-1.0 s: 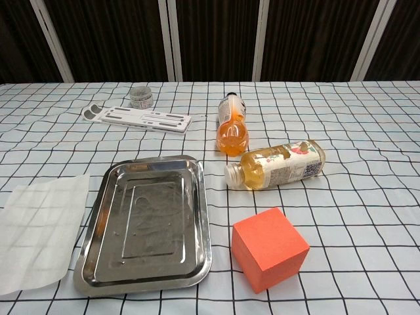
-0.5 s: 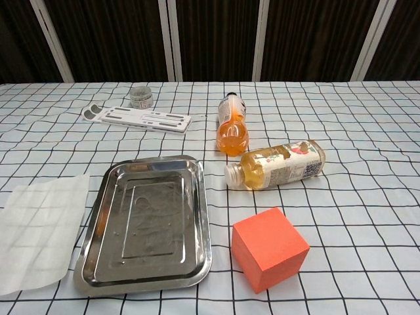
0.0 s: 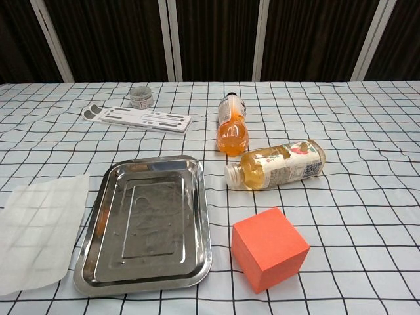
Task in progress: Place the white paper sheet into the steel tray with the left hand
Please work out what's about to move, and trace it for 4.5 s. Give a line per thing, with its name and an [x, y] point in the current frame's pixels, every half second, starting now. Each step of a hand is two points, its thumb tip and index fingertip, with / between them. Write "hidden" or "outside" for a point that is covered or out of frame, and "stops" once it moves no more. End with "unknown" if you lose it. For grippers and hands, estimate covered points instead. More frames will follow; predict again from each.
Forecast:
white paper sheet: [38, 233] [38, 233] [38, 229] [55, 193] [102, 106] [154, 165] [159, 201] [159, 211] [147, 221] [153, 222]
five-fingered robot hand: outside [0, 276]/[0, 257] [0, 268]/[0, 261] [16, 201]/[15, 195] [66, 75]/[58, 69] [113, 165]/[109, 158] [122, 217]/[117, 212] [122, 231]/[136, 216] [92, 237]/[136, 178] [61, 238]/[118, 144]

